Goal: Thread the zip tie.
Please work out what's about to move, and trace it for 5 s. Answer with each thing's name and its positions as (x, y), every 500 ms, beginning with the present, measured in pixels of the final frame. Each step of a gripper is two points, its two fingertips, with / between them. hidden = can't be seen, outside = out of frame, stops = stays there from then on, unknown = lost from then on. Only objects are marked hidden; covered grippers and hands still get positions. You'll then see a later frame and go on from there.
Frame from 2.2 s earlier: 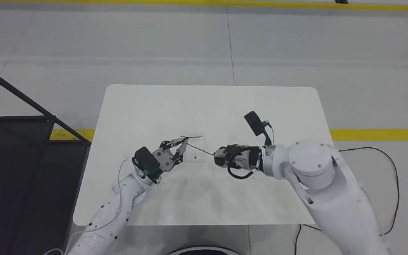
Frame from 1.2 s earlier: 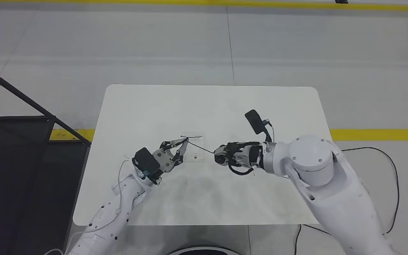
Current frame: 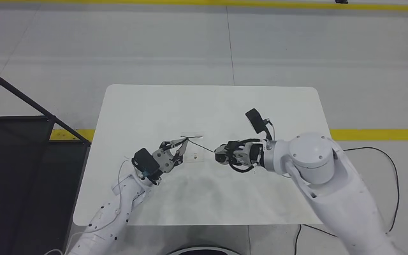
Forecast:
robot's right gripper: (215, 151)/(216, 151) (215, 151)/(216, 151) (215, 150)/(215, 150) (214, 148)/(214, 148) (212, 146)/(213, 146) (213, 144)/(214, 144) (215, 141)/(215, 141) (214, 142)/(215, 143) (212, 145)/(213, 146) (212, 148)/(212, 148) (211, 150)/(211, 150)

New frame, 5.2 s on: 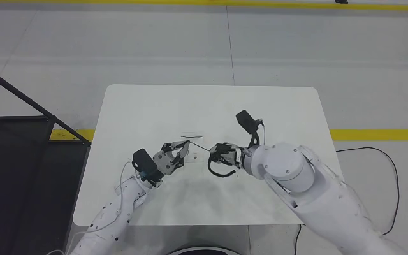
robot's right gripper: (211, 149)/(211, 150) (212, 147)/(212, 148) (217, 151)/(218, 151) (217, 154)/(217, 154) (216, 157)/(216, 157) (215, 155)/(215, 155) (215, 154)/(216, 154) (215, 154)/(215, 154) (215, 154)/(216, 155) stops

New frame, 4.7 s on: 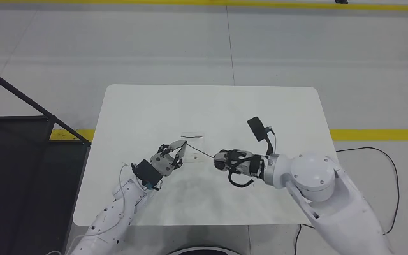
black zip tie: (201, 152) (201, 154) (202, 153) (202, 152) (201, 151) (200, 151) (198, 149) (196, 148) (208, 152) (213, 154) (211, 157)
robot's left gripper: (186, 140)/(187, 141) (185, 139)/(186, 140) (186, 141)/(186, 142) (186, 141)/(186, 142) (186, 141)/(186, 142) (186, 141)/(186, 142) (186, 141)/(186, 142) (186, 141)/(186, 142) (194, 142)/(195, 142) (200, 141)/(200, 141) (200, 141)/(200, 141)
robot's right gripper: (215, 156)/(215, 156) (214, 158)/(215, 158) (215, 159)/(216, 159) (215, 157)/(215, 157) (215, 155)/(215, 156) (213, 156)/(214, 156) (211, 154)/(212, 155) (210, 153)/(210, 153) (219, 159)/(219, 159) (226, 158)/(226, 159) (222, 166)/(222, 166)

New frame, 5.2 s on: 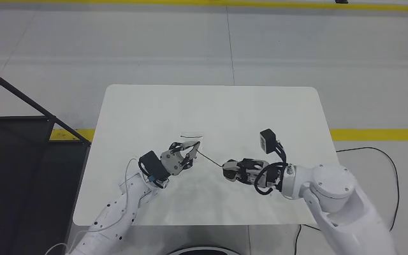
black zip tie: (210, 159) (212, 155) (214, 150) (217, 149) (221, 148) (222, 148) (219, 154) (216, 159) (212, 155) stops
robot's right gripper: (223, 165)/(223, 166) (224, 160)/(224, 161) (227, 158)/(227, 158) (235, 154)/(235, 154) (235, 154)/(235, 155) (234, 156)/(234, 156) (232, 165)/(232, 165) (228, 166)/(228, 166) (225, 163)/(225, 163) stops

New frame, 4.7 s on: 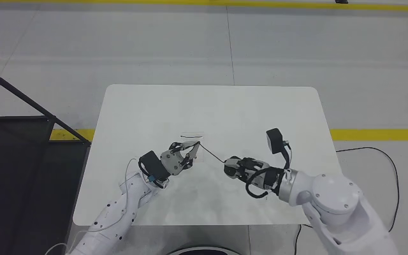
black zip tie: (212, 154) (212, 154) (209, 152) (211, 148) (212, 140) (213, 140) (214, 141) (223, 151) (231, 154) (225, 157) (214, 162)
robot's left gripper: (200, 141)/(200, 141) (200, 141)/(200, 141) (200, 141)/(200, 141) (200, 141)/(200, 141) (200, 141)/(200, 141) (200, 140)/(200, 141) (189, 135)/(189, 135) (187, 142)/(187, 143) (186, 143)/(186, 143) (183, 139)/(183, 140) (186, 137)/(187, 137)
robot's right gripper: (225, 161)/(225, 161) (224, 160)/(224, 160) (221, 156)/(221, 156) (223, 150)/(223, 150) (224, 144)/(223, 144) (224, 146)/(224, 146) (227, 150)/(227, 151) (237, 159)/(237, 159) (244, 160)/(244, 160) (241, 160)/(241, 160) (228, 167)/(228, 167)

